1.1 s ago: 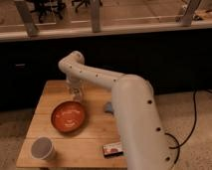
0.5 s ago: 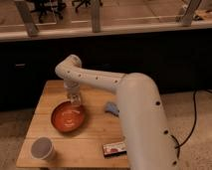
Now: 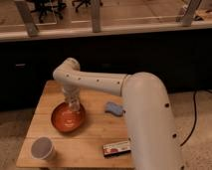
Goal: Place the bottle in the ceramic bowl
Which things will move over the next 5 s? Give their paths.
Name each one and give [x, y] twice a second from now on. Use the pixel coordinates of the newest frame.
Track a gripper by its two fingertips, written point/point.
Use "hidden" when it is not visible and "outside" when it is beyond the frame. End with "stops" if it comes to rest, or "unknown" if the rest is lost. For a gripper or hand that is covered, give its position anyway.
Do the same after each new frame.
clear plastic bottle: [73, 103] [73, 107] [72, 113] [72, 117] [71, 121] [71, 125] [72, 125] [73, 125] [75, 125] [77, 125] [77, 125]
red-brown ceramic bowl: [68, 117] [68, 117] [68, 117] [69, 117] [70, 118] [70, 118] [71, 119] [71, 119] [72, 120] stops
robot's right gripper: [74, 103]/[72, 103] [73, 108]/[71, 108] [72, 112]/[71, 113] [70, 118]/[69, 118] [71, 122]/[70, 123] [72, 125]/[70, 125] [78, 124]/[66, 127] [85, 123]/[62, 127] [85, 124]/[62, 127] [85, 124]/[62, 127] [87, 117]/[64, 120]

